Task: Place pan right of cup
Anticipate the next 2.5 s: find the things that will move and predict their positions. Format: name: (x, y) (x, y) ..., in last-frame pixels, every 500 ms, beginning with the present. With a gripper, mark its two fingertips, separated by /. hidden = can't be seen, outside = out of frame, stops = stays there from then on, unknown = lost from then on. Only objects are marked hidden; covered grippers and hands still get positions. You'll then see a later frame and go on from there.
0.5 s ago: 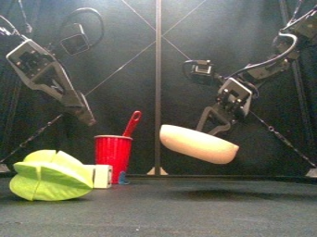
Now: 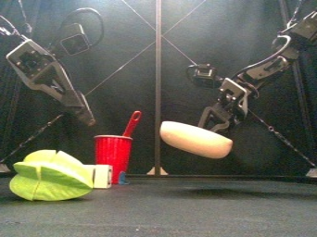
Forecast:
small beige frying pan: (196, 140) (205, 148) (213, 156) (221, 165) (222, 171) (222, 177)
right gripper: (199, 137)/(204, 139) (208, 146)/(212, 148) (218, 156)/(221, 157) (227, 165)/(230, 167) (225, 166)/(230, 168) (224, 167)/(231, 169)

